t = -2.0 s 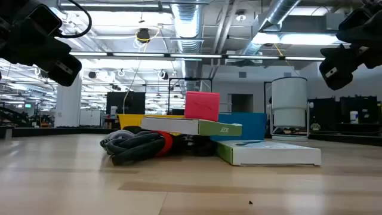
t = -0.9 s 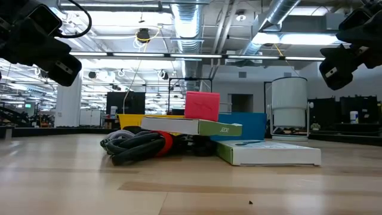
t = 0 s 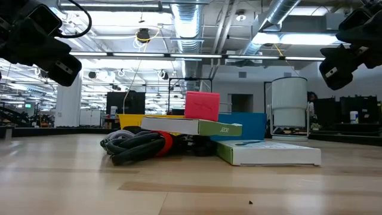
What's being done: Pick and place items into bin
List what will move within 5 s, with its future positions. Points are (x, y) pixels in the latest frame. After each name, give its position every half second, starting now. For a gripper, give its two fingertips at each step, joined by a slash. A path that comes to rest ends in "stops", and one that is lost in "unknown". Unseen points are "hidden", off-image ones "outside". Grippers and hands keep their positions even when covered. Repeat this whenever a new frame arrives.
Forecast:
robot's right gripper: (337, 39)/(323, 52) (337, 39)/(323, 52) (337, 39)/(323, 52) (337, 39)/(323, 52) (337, 39)/(323, 52) (321, 38)/(310, 48) (307, 16)/(299, 26) (291, 29)/(281, 38) (273, 32)/(264, 41) (268, 43)/(258, 51) (235, 65)/(231, 70)

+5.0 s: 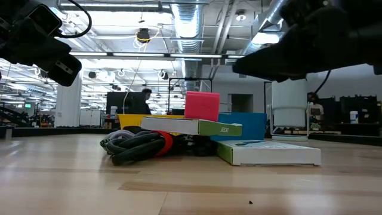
robot's right gripper: (235, 65)/(231, 70) (223, 32)/(216, 45) (208, 49)/(205, 57) (200, 48)/(198, 56) (205, 65)/(202, 75) (204, 71)/(202, 79) (204, 87)/(202, 91) (205, 86)/(202, 92) (205, 88)/(202, 93) stops

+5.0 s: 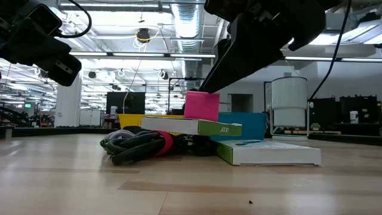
small pink box: (202, 106) (202, 106) (202, 106) (202, 106) (202, 106) (207, 108) (210, 104) (210, 97) (210, 90) (201, 79) (185, 67)
robot's right gripper: (206, 91)/(200, 95) (208, 91)/(201, 95) (209, 92)/(202, 96) (206, 94)/(200, 97) (206, 94)/(201, 97) (203, 120)/(198, 119) (199, 115)/(195, 114) (199, 114)/(195, 114) (201, 109)/(198, 109) (177, 63)/(175, 66) (160, 53)/(161, 55)

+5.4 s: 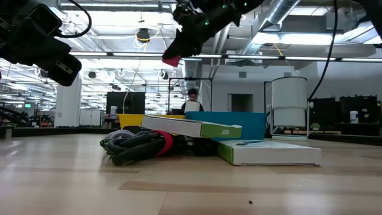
small pink box: (172, 57) (168, 80) (161, 103) (156, 116) hidden hidden hidden hidden hidden hidden hidden
robot's left gripper: (66, 50)/(66, 50) (66, 50)/(66, 50) (66, 50)/(66, 50) (66, 50)/(66, 50) (66, 50)/(66, 50) (66, 50)/(66, 50) (66, 50)/(66, 50) (77, 55)/(77, 55) (91, 51)/(91, 51) (100, 26)/(100, 26) (123, 35)/(122, 35)
robot's right gripper: (163, 58)/(165, 60) (158, 79)/(161, 81) (158, 91)/(162, 93) (159, 92)/(164, 94) (163, 67)/(167, 72) (229, 40)/(227, 52) (239, 65)/(240, 65) (231, 36)/(239, 31) (242, 22)/(253, 19) (246, 28)/(256, 25) (255, 51)/(264, 49)

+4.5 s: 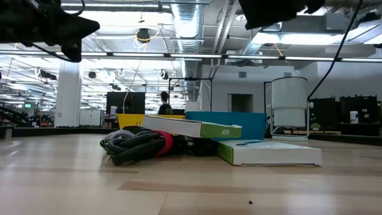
robot's left gripper: (100, 26)/(100, 26) (123, 35)/(122, 35) (129, 61)/(119, 59) (128, 77)/(111, 80) (125, 102)/(105, 106) (131, 98)/(111, 104) (129, 97)/(108, 103) (142, 94)/(122, 102) (148, 95)/(128, 102) (149, 96)/(130, 103) (153, 94)/(134, 102)
robot's right gripper: (246, 28)/(256, 25) (255, 51)/(264, 49) (257, 60)/(265, 58) (259, 57)/(267, 55) (259, 59)/(267, 57) (260, 61)/(267, 59) stops

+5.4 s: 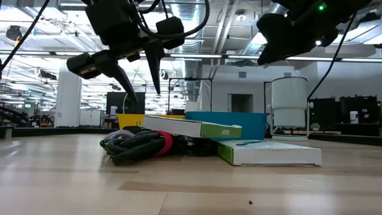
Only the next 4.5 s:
robot's left gripper: (156, 94)/(137, 101) (157, 94)/(134, 103) (156, 94)/(133, 104) (156, 95)/(133, 104) (152, 105)/(130, 114) (151, 110)/(129, 119) (153, 119)/(130, 128) (151, 120)/(128, 129) (150, 120)/(126, 129) (146, 131)/(123, 138)

